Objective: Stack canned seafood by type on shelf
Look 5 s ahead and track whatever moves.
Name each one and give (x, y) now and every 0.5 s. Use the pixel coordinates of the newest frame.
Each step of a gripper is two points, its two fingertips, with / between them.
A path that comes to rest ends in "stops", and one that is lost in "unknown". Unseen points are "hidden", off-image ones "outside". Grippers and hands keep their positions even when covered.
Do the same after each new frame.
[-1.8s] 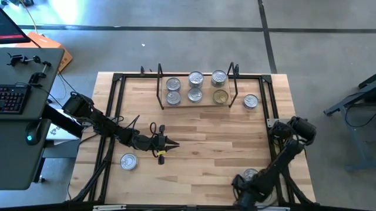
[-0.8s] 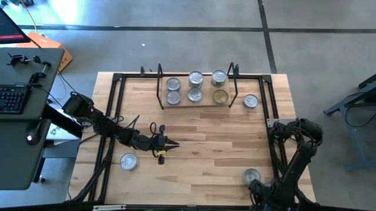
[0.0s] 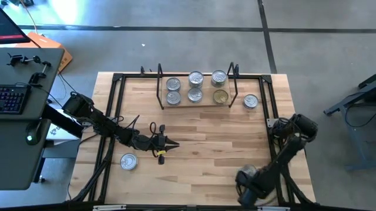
silver can with teal label: (248, 172) (243, 161) stops
robot's left gripper: (179, 145)/(179, 146) (178, 147)/(178, 148) (171, 150)/(171, 151) (179, 150)/(178, 157) (183, 143)/(182, 148) (181, 147)/(181, 147) (182, 147)/(182, 147) (182, 151)/(182, 151) (178, 146)/(176, 152) (179, 146)/(179, 147) (176, 149)/(176, 149)
robot's right gripper: (251, 190)/(251, 190) (217, 162)/(217, 162) (184, 134)/(184, 134) (201, 148)/(201, 148) stops

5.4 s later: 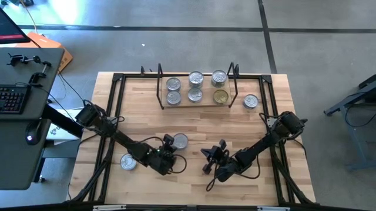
robot's left gripper: (177, 148)/(177, 148) (177, 149)/(176, 152) (179, 147)/(177, 150) (179, 147)/(179, 147) (181, 146)/(181, 146) (183, 148)/(183, 148) (184, 148)/(184, 148) (185, 147)/(185, 147) (186, 144)/(183, 152) (185, 142)/(183, 148) (178, 139)/(177, 143)
robot's right gripper: (201, 150)/(201, 150) (195, 152)/(199, 145) (190, 159)/(193, 151) (191, 166)/(191, 157) (188, 155)/(187, 147) (188, 151)/(187, 143) (188, 151)/(187, 143) (188, 150)/(188, 144) (187, 149)/(188, 144) (187, 149)/(187, 144) (191, 146)/(193, 138)

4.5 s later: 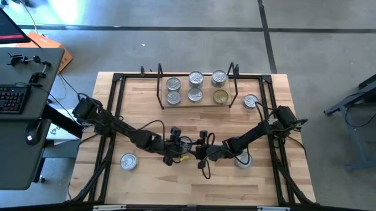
silver can with purple label: (184, 144) (177, 134) (181, 97) (176, 86) (174, 84) stops
robot's left gripper: (185, 143)/(183, 148) (178, 137)/(177, 141) (180, 95)/(180, 99) (176, 81)/(175, 85) (176, 80)/(174, 87) (178, 80)/(176, 88) (188, 84)/(189, 95) (193, 135)/(194, 147) (183, 139)/(184, 151) (183, 139)/(184, 151) (186, 141)/(186, 153)
robot's right gripper: (187, 150)/(187, 144) (192, 146)/(194, 137) (195, 151)/(198, 142) (195, 150)/(198, 142) (195, 150)/(198, 142) (195, 150)/(198, 142) (200, 147)/(203, 139) (211, 155)/(214, 147) (245, 170)/(249, 164) (223, 156)/(225, 154) (208, 153)/(208, 153)

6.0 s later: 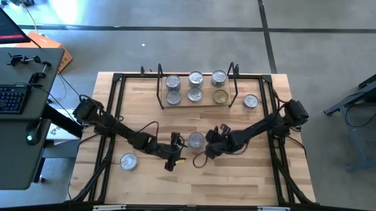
silver can with teal label: (196, 141) (197, 139) (195, 141) (194, 143) (194, 145) (193, 147) (194, 113) (194, 94) stops
robot's left gripper: (188, 147)/(186, 157) (195, 141)/(193, 149) (195, 149)/(195, 149) (194, 151)/(194, 151) (194, 152)/(194, 152) (191, 149)/(191, 150) (169, 130)/(170, 133) (156, 130)/(157, 131) (155, 133)/(155, 134) stops
robot's right gripper: (210, 139)/(210, 139) (210, 157)/(210, 157) (206, 157)/(206, 157) (200, 158)/(201, 149) (197, 155)/(196, 147) (196, 153)/(196, 148) (194, 120)/(195, 116) (195, 98)/(195, 94) (195, 101)/(194, 92) (202, 110)/(202, 100) (239, 131)/(242, 124)

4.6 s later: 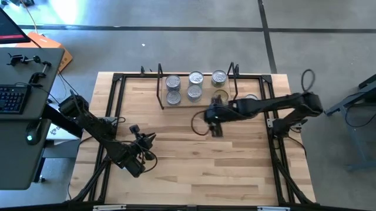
silver can with blue label: (250, 101) (250, 101) (250, 102) (249, 106) (245, 108) (242, 107) stops
robot's left gripper: (155, 133)/(156, 134) (157, 134)/(158, 135) (159, 134)/(159, 135) (159, 134)/(160, 136) (160, 135)/(160, 136) (164, 135)/(164, 137) (167, 135)/(167, 136) (167, 135)/(168, 137) stops
robot's right gripper: (206, 122)/(206, 112) (243, 127)/(246, 122) (248, 108)/(249, 108) (247, 109)/(247, 109) (235, 136)/(235, 136) (239, 120)/(239, 119) (241, 109)/(246, 102) (240, 109)/(244, 99) (241, 108)/(244, 99) (243, 108)/(246, 98) (246, 111)/(251, 101)

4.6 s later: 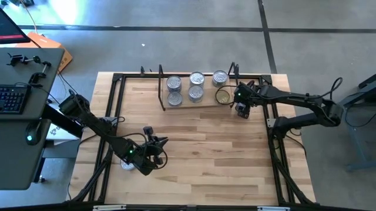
silver can with blue label: (241, 106) (241, 107) (240, 106) hidden hidden hidden hidden (226, 118) (209, 140) (185, 145) (180, 148)
robot's left gripper: (168, 138)/(168, 139) (168, 138)/(168, 139) (168, 138)/(168, 139) (168, 138)/(168, 139) (168, 138)/(168, 139) (169, 137)/(170, 138) (174, 137)/(175, 139) (174, 142)/(174, 143) (164, 137)/(164, 138) (162, 136)/(163, 139) (173, 139)/(173, 150)
robot's right gripper: (242, 109)/(246, 99) (247, 110)/(253, 101) (243, 111)/(247, 101) (241, 116)/(244, 108) (232, 130)/(234, 122) (231, 132)/(231, 123) (235, 117)/(232, 109) (232, 125)/(231, 120) (207, 143)/(208, 138) (178, 146)/(179, 141) (178, 151)/(178, 146)

